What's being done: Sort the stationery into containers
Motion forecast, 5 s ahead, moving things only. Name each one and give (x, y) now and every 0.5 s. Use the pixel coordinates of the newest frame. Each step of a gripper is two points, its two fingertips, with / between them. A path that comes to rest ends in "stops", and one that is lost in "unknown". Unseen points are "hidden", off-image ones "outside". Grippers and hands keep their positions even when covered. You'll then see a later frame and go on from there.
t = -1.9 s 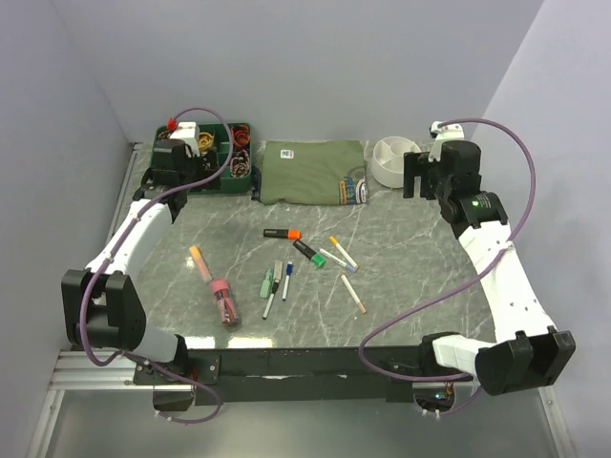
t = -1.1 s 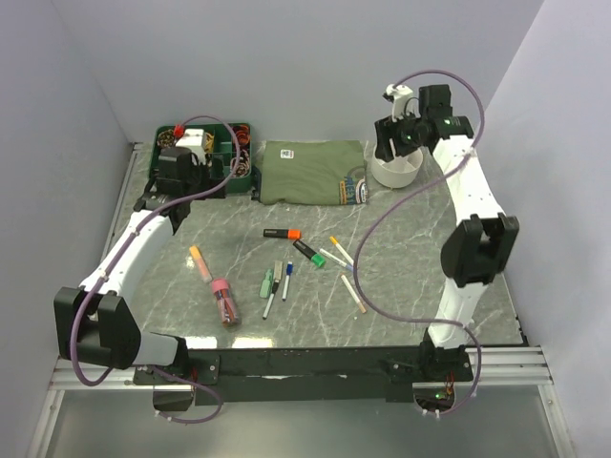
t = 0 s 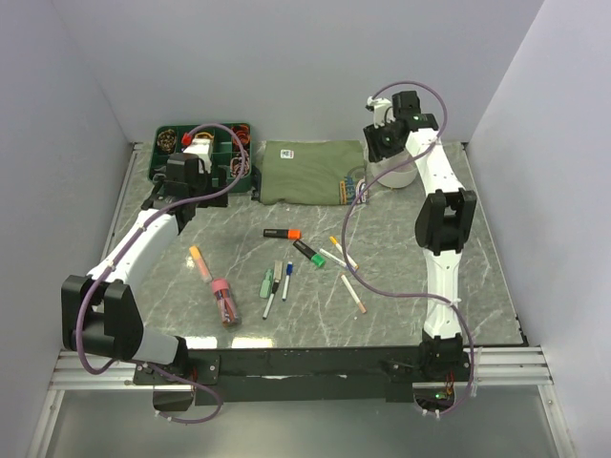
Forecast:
white round divided organizer: (396, 162) (396, 162) (396, 162) (396, 162) (397, 162) (397, 168) (393, 199) (385, 217) (376, 227) (380, 234) (381, 233)
robot's left gripper: (190, 192)/(223, 193) (189, 194)/(222, 195) (187, 196)/(219, 197) (187, 196)/(220, 197) (188, 197)/(220, 198) (189, 199)/(222, 200) (190, 198)/(223, 199) (196, 200)/(228, 202) (224, 211)/(250, 226) (236, 211)/(257, 231) (269, 212)/(277, 238)
robot's right gripper: (369, 161)/(380, 156) (364, 160)/(373, 155) (366, 151)/(376, 146) (369, 155)/(379, 150) (371, 158)/(374, 157) (378, 167)/(378, 167) (378, 194)/(378, 194) (368, 236)/(368, 236) (356, 237)/(357, 237) (355, 240)/(364, 231) (366, 214)/(378, 204)

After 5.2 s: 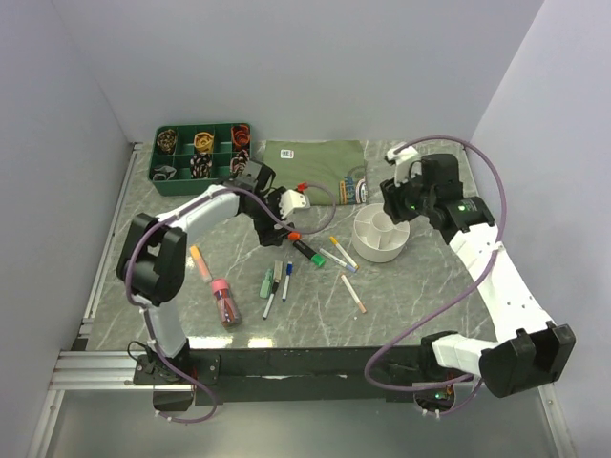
black highlighter with orange cap: (283, 234) (283, 234) (283, 234) (294, 219) (343, 179) (368, 193) (370, 201) (372, 208) (372, 214) stops
robot's left gripper: (276, 220)/(281, 244) (285, 226)/(287, 246) (292, 227)/(293, 238) (300, 214)/(300, 220) (354, 168)/(356, 174) (376, 182)/(378, 186) (381, 188)/(383, 192) (376, 197)/(379, 204) (361, 186)/(367, 201) (309, 234)/(301, 256) (312, 245)/(301, 264)
robot's right gripper: (384, 209)/(397, 200) (398, 210)/(412, 203) (400, 219)/(414, 212) (403, 220)/(415, 214) (409, 222)/(421, 219) (416, 231)/(428, 229) (416, 235)/(428, 232) (416, 236)/(428, 233) (414, 237)/(427, 234) (405, 244)/(431, 236) (406, 249)/(432, 241)

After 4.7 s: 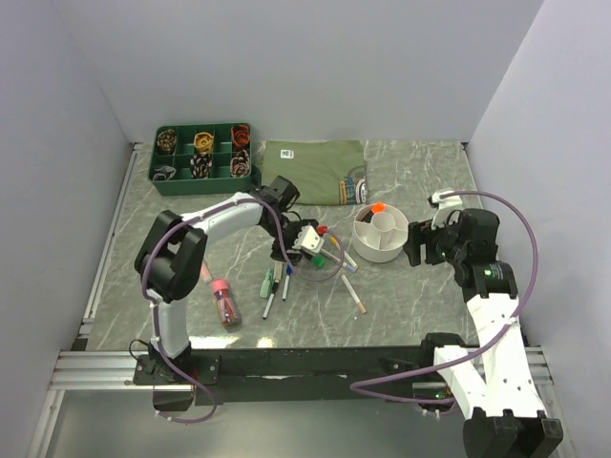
black highlighter with orange cap: (372, 214) (372, 214) (372, 214) (372, 214) (372, 214) (372, 214) (372, 214) (367, 216) (362, 221) (360, 226) (360, 227)
black highlighter with green cap: (309, 253) (309, 253) (310, 253) (312, 249) (342, 216) (373, 190) (374, 199) (369, 213) (365, 223) (365, 228) (366, 229)
robot's left gripper: (308, 244)/(297, 265) (313, 245)/(303, 261) (317, 251)/(310, 261) (313, 259)/(310, 264) (348, 208)/(347, 215) (379, 185)/(379, 190) (378, 195)/(378, 199) (373, 204)/(373, 214) (348, 183)/(349, 199) (268, 208)/(288, 217) (179, 255)/(203, 249)
robot's right gripper: (405, 246)/(432, 238) (406, 249)/(432, 242) (405, 250)/(430, 242) (406, 249)/(429, 242) (406, 245)/(428, 238) (409, 240)/(432, 235) (410, 242)/(432, 237) (408, 242)/(429, 238) (405, 235)/(427, 230) (405, 233)/(428, 228) (399, 234)/(422, 229)

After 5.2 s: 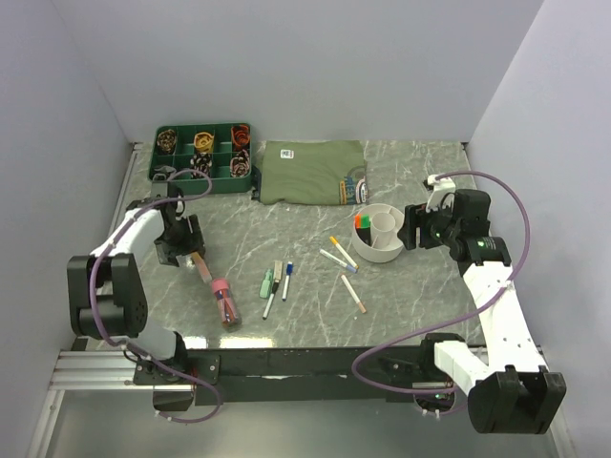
black highlighter with orange cap: (360, 227) (360, 227) (360, 227) (360, 227) (360, 227) (360, 227) (360, 227) (361, 223) (363, 218) (365, 215) (367, 213)
black highlighter with green cap: (366, 229) (366, 229) (366, 229) (366, 229) (366, 229) (366, 229) (366, 229) (365, 226) (365, 222) (367, 218) (370, 216)
pastel orange highlighter: (200, 264) (199, 265) (198, 259) (242, 228) (333, 209) (371, 209) (371, 219) (366, 226) (365, 226) (366, 221) (366, 218)
robot's left gripper: (179, 264)/(202, 256) (186, 260)/(202, 254) (194, 257)/(195, 257) (258, 180)/(261, 180) (355, 183)/(356, 186) (381, 199)/(382, 203) (373, 212)/(374, 216) (368, 221)/(369, 224) (363, 221)/(367, 230) (347, 193)/(356, 210) (286, 225)/(300, 239)
robot's right gripper: (399, 234)/(421, 228) (398, 232)/(421, 226) (397, 232)/(419, 226) (404, 227)/(428, 222) (411, 231)/(436, 227) (411, 240)/(435, 236) (410, 243)/(434, 239) (409, 245)/(432, 241) (407, 245)/(430, 241) (407, 237)/(431, 233) (404, 234)/(427, 228)

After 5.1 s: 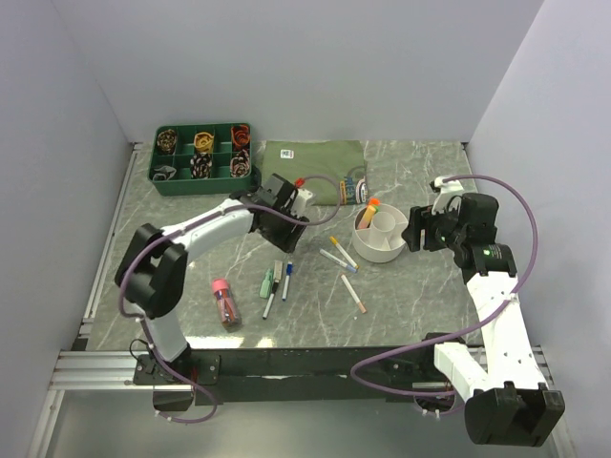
black highlighter with orange cap: (368, 213) (368, 213) (368, 213) (368, 213) (368, 213) (368, 213) (368, 213) (369, 213) (379, 211) (386, 212) (389, 213)
black highlighter with green cap: (370, 216) (370, 216) (370, 216) (370, 216) (370, 216) (370, 216) (370, 216) (371, 215) (377, 214) (381, 214) (384, 215)
pastel orange highlighter: (367, 218) (367, 218) (367, 218) (367, 218) (367, 218) (367, 218) (367, 218) (367, 217) (371, 211) (376, 209) (378, 208)
small beige eraser: (278, 270) (278, 270) (278, 270) (281, 257) (288, 223) (365, 229) (382, 231) (374, 233) (365, 232) stops
robot's left gripper: (278, 240)/(293, 250) (278, 246)/(291, 253) (270, 260)/(283, 266) (279, 266)/(284, 269) (287, 222)/(289, 223) (366, 220)/(366, 222) (378, 225)/(378, 227) (373, 233)/(373, 235) (359, 222)/(361, 234) (297, 217)/(311, 229) (251, 269)/(269, 273)
robot's right gripper: (403, 234)/(426, 228) (403, 236)/(427, 231) (402, 237)/(426, 232) (402, 240)/(426, 235) (403, 244)/(427, 239) (408, 244)/(433, 240) (412, 244)/(437, 238) (411, 244)/(436, 238) (410, 239)/(434, 234) (403, 228)/(427, 222) (396, 228)/(420, 222)

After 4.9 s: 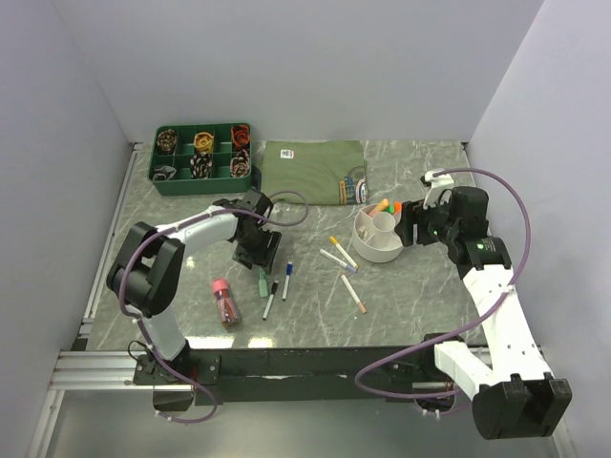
mint green mini highlighter: (263, 282) (263, 282) (259, 285) (303, 216) (353, 216) (369, 226) (364, 232) (361, 228) (358, 223) stops
robot's left gripper: (252, 267)/(270, 272) (254, 275)/(270, 279) (264, 279)/(265, 279) (307, 208)/(308, 209) (360, 208)/(360, 210) (373, 215)/(373, 218) (368, 225)/(368, 228) (362, 220)/(365, 235) (321, 199)/(332, 219) (278, 253)/(292, 261) (284, 261)/(292, 265)
robot's right gripper: (396, 228)/(420, 221) (397, 235)/(420, 228) (397, 236)/(421, 229) (401, 231)/(426, 224) (410, 230)/(435, 225) (411, 237)/(436, 231) (412, 240)/(437, 234) (410, 238)/(434, 233) (406, 226)/(431, 221) (403, 228)/(427, 222) (403, 234)/(427, 229)

